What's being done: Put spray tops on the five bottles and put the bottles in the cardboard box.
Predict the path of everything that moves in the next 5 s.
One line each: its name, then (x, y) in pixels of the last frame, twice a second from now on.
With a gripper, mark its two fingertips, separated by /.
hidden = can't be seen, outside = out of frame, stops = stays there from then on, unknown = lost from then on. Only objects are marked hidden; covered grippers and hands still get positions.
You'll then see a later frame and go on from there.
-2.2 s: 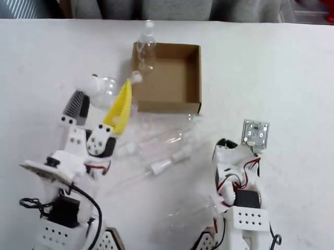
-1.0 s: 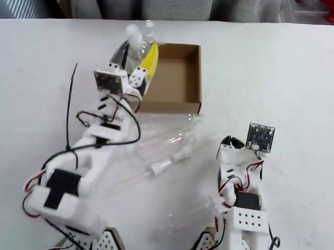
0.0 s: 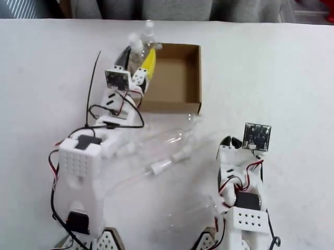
clear bottle with white spray top: (139, 60) (141, 63) (141, 64) (141, 65) (141, 69) stops
left gripper: (130, 45)/(154, 47) (133, 47)/(156, 50) (134, 47)/(157, 51) (134, 49)/(160, 54) (133, 54)/(169, 65) (130, 56)/(166, 67) (120, 69)/(161, 78) (110, 79)/(126, 82) (108, 125)/(118, 130) (111, 137)/(120, 144) (115, 139)/(122, 146)
right gripper: (229, 136)/(233, 137) (229, 136)/(233, 137) (229, 136)/(233, 137) (229, 136)/(233, 137) (229, 136)/(233, 137) (229, 136)/(233, 137) (229, 136)/(233, 137) (229, 136)/(233, 137) (229, 136)/(233, 137) (228, 140)/(233, 141) (227, 145)/(232, 146)

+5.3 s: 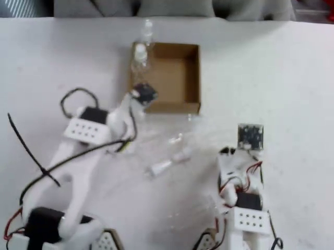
clear open plastic bottle: (194, 213) (194, 213) (194, 213) (194, 213) hidden hidden (194, 213) hidden hidden (197, 203) (200, 191)
left gripper: (118, 140)/(123, 147) (84, 149)/(91, 153) (64, 155)/(71, 158) stops
right gripper: (226, 147)/(232, 148) (214, 147)/(220, 146) (204, 163)/(208, 156) (192, 200)/(195, 186) (176, 229)/(181, 212) (177, 235)/(177, 216) (181, 231)/(179, 212) (186, 219)/(181, 200) (187, 215)/(182, 197) (188, 212)/(182, 193) (192, 200)/(188, 181)

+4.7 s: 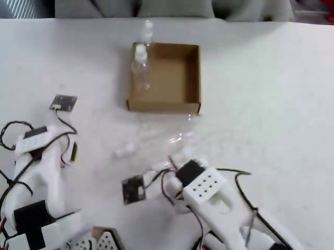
clear open plastic bottle: (197, 203) (202, 184) hidden hidden hidden hidden hidden hidden hidden hidden hidden
right gripper: (188, 210)/(182, 192) (194, 193)/(191, 174) (190, 194)/(187, 175) (188, 199)/(184, 180) (187, 199)/(184, 181) (187, 199)/(184, 181) (186, 198)/(183, 179) (182, 193)/(179, 175) (184, 190)/(182, 171) (201, 179)/(205, 162) (238, 166)/(248, 156)

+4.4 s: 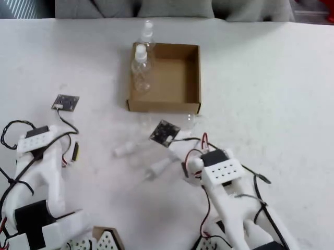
right gripper: (194, 181)/(197, 164) (230, 168)/(240, 157) (267, 155)/(283, 151) (279, 153)/(296, 155) (281, 152)/(298, 157) (284, 148)/(300, 156) (279, 145)/(296, 152) (279, 145)/(296, 152) (277, 146)/(293, 152) (275, 146)/(291, 153) (274, 146)/(290, 152)

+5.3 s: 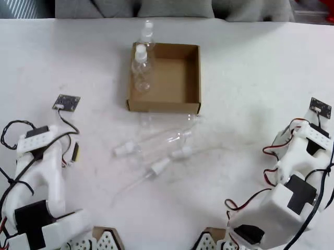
left gripper: (67, 155)/(74, 157) (67, 155)/(74, 157) (91, 151)/(98, 155) (115, 147)/(122, 154) (145, 165)/(153, 179) (148, 165)/(158, 183) (151, 163)/(160, 178) (155, 161)/(164, 174) (157, 161)/(166, 174) (158, 162)/(166, 174) (158, 165)/(164, 175)
right gripper: (275, 145)/(291, 151) (275, 144)/(291, 151) (269, 151)/(285, 157) (263, 158)/(280, 163) (261, 159)/(279, 165) (259, 158)/(277, 163) (258, 158)/(276, 162) (258, 158)/(276, 162) (258, 158)/(276, 162) (259, 157)/(277, 161) (263, 151)/(281, 156)

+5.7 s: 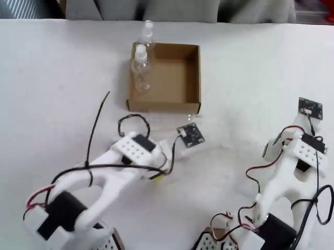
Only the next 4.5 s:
clear open plastic bottle: hidden (285, 126) (301, 91) (299, 97) (237, 114) (175, 130) (178, 128) stops
white spray top with tube: hidden hidden hidden (131, 113) (129, 73) (126, 34) (160, 53) (172, 66) (178, 76) (185, 86)
left gripper: (158, 170)/(161, 177) (159, 167)/(163, 172) (157, 160)/(162, 166) (142, 103)/(152, 108) (128, 52)/(147, 54) (114, 0)/(142, 1) (152, 29)/(178, 34) (166, 44)/(190, 51) (174, 56)/(196, 64) (183, 68)/(201, 77)
right gripper: (268, 143)/(287, 147) (268, 120)/(295, 123) (293, 78)/(319, 85) (290, 79)/(316, 87) (223, 101)/(247, 101) (155, 124)/(179, 114) (159, 118)/(185, 110) stops

